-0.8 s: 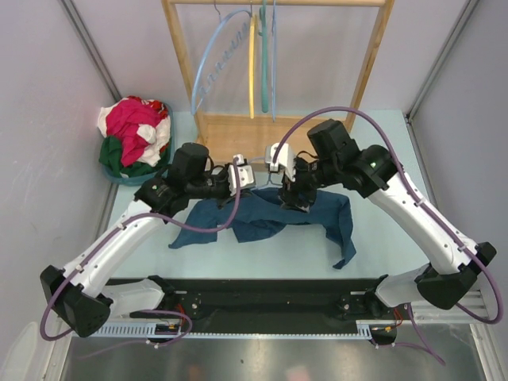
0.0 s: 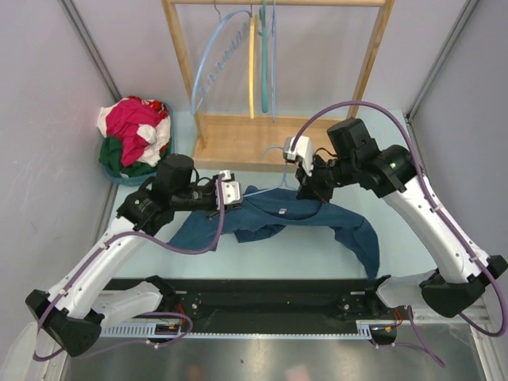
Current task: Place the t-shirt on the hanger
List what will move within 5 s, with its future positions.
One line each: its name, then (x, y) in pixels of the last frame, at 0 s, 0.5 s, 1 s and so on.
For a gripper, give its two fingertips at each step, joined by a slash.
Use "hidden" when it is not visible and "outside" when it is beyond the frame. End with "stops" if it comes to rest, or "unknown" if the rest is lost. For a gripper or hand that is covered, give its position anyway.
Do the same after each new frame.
dark blue t-shirt: (283, 220) (303, 214) (326, 193) (333, 138) (321, 112) (322, 114) (327, 118) (329, 118) (331, 118) (332, 118) (339, 118)
light blue wire hanger: (284, 194) (316, 185) (340, 146) (361, 66) (356, 40) (356, 42) (357, 47) stops
robot's left gripper: (241, 198)/(242, 206) (236, 178)/(244, 210) (237, 182)/(249, 211) (238, 179)/(250, 209) (235, 186)/(247, 215) (233, 188)/(246, 216) (228, 189)/(243, 215) (221, 187)/(236, 208) (203, 181)/(221, 197) (197, 182)/(216, 196) (197, 182)/(216, 196)
robot's right gripper: (297, 195)/(297, 195) (327, 189)/(327, 189) (357, 152)/(357, 152) (371, 79)/(371, 79) (365, 49)/(365, 49) (361, 52)/(361, 52) (345, 64)/(372, 55) (337, 120)/(366, 100) (285, 205)/(293, 181) (267, 195)/(270, 171) (275, 172)/(275, 172)

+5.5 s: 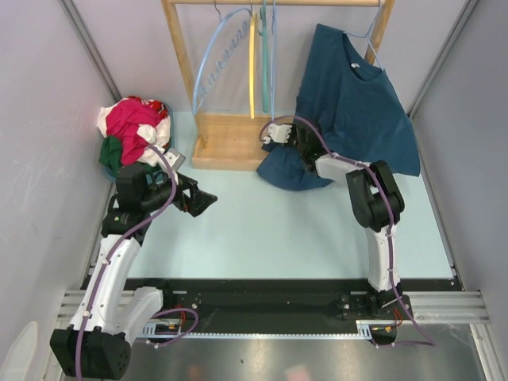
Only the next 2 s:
robot's left gripper: (198, 182)/(216, 196) (198, 183)/(217, 196) (197, 185)/(216, 197) (195, 195)/(214, 202) (181, 194)/(201, 201)
robot's right gripper: (301, 126)/(301, 126) (334, 120)/(334, 120) (326, 125)/(328, 113) (306, 129)/(314, 106) (327, 197)/(341, 172)

